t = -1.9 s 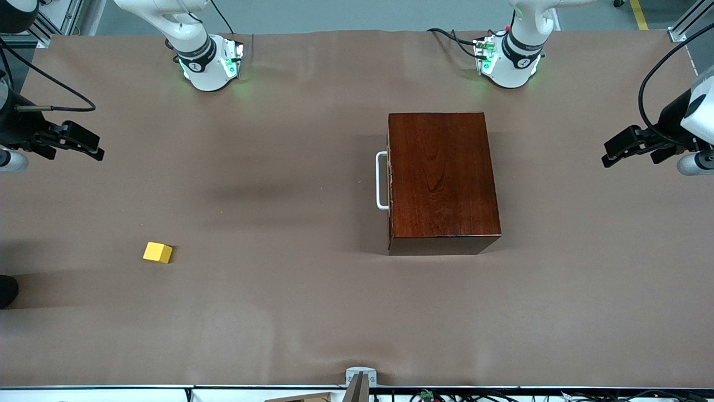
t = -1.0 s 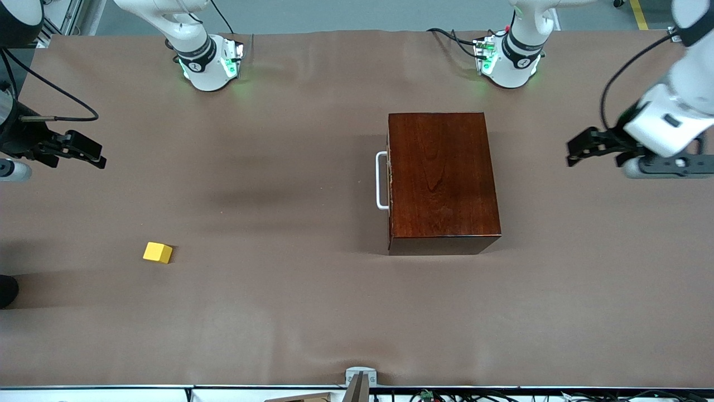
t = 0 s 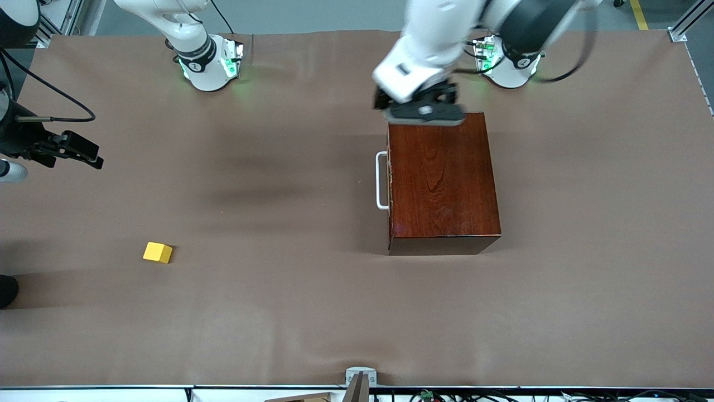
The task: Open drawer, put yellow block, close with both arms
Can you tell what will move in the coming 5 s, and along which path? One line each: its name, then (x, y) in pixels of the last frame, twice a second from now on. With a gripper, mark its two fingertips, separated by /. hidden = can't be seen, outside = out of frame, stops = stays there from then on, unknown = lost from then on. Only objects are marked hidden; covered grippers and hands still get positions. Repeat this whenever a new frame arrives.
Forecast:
wooden drawer with white handle: (436, 182) (436, 182) (436, 182) (436, 182) (436, 182) (436, 182) (430, 182) (421, 182) (412, 182) (404, 182) (397, 182)
robot's left gripper: (387, 117)/(429, 119) (345, 147)/(380, 149) (348, 163)/(379, 161) (352, 168)/(382, 166) (352, 170)/(382, 168) (350, 177)/(380, 175) (343, 181)/(373, 178) (331, 181)/(362, 179) (323, 180)/(354, 179) (316, 179)/(347, 178) (309, 176)/(340, 178)
robot's right gripper: (56, 163)/(100, 165) (56, 163)/(100, 165) (56, 164)/(100, 165) (75, 182)/(116, 184) (105, 213)/(143, 213) (142, 231)/(177, 230) (140, 243)/(171, 245) (134, 250)/(163, 254) (138, 246)/(165, 254) (146, 244)/(170, 251) (149, 251)/(166, 253)

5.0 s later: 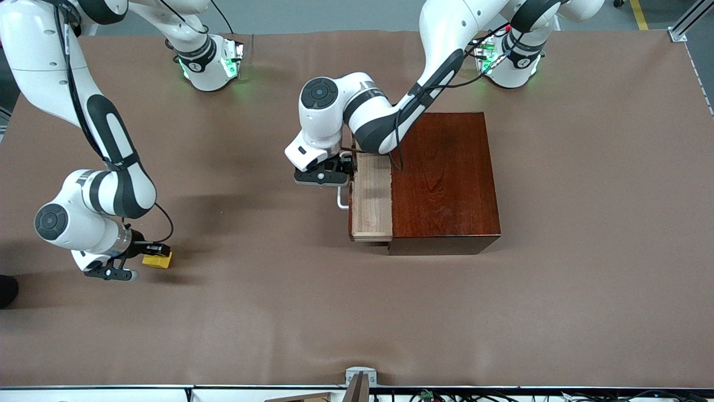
yellow block: (157, 258) (149, 267) (141, 274) (148, 269) (161, 257) (215, 236) (299, 206) (340, 193) (350, 191) (360, 189) (364, 186)
wooden drawer with white handle: (397, 182) (388, 182) (382, 182) stops
robot's left gripper: (309, 176)/(340, 178) (295, 174)/(326, 177) (292, 174)/(324, 176) (288, 165)/(322, 166) (340, 156)/(379, 153) (466, 171)/(508, 159) (538, 154)/(580, 141) (603, 149)/(647, 142) (610, 150)/(656, 148) (605, 150)/(652, 149) (602, 150)/(649, 149)
robot's right gripper: (149, 251)/(166, 253) (137, 269)/(156, 267) (127, 274)/(146, 263) (132, 276)/(149, 259) (144, 263)/(157, 243) (199, 246)/(206, 225) (295, 214)/(294, 193) (342, 197)/(340, 178) (357, 197)/(354, 179) (359, 195)/(357, 177) (358, 201)/(355, 173)

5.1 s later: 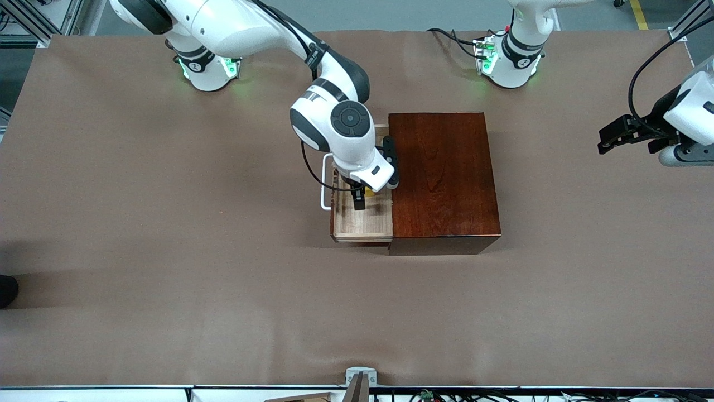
robot's left gripper: (602, 150)/(649, 149) (602, 151)/(648, 150) (583, 149)/(629, 151) (549, 142)/(596, 149) (486, 119)/(530, 134) (409, 84)/(446, 107) (339, 104)/(361, 137) (318, 147)/(325, 179) (320, 160)/(319, 190) (323, 164)/(322, 193) (331, 164)/(331, 194)
robot's right gripper: (359, 203)/(356, 173) (350, 205)/(352, 174) (329, 196)/(342, 165) (244, 214)/(270, 183) (159, 206)/(196, 179) (50, 177)/(102, 170) (42, 147)/(89, 146) (43, 134)/(88, 138) (46, 146)/(90, 150) (47, 156)/(90, 160) (42, 162)/(86, 166)

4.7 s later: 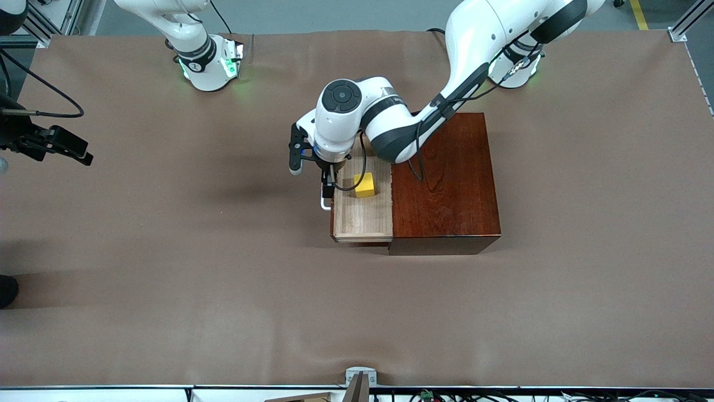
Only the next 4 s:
yellow block: (364, 185) (379, 185) (393, 185) hidden hidden hidden hidden hidden hidden
wooden drawer with white handle: (382, 182) (397, 182) (413, 182) (435, 182) stops
robot's left gripper: (326, 164)/(325, 194) (335, 165)/(334, 195) (361, 164)/(362, 194) (386, 165)/(388, 195) (374, 167)/(381, 197) (369, 142)/(400, 165) (472, 146)/(521, 150) (557, 164)/(603, 157) (605, 155)/(652, 152)

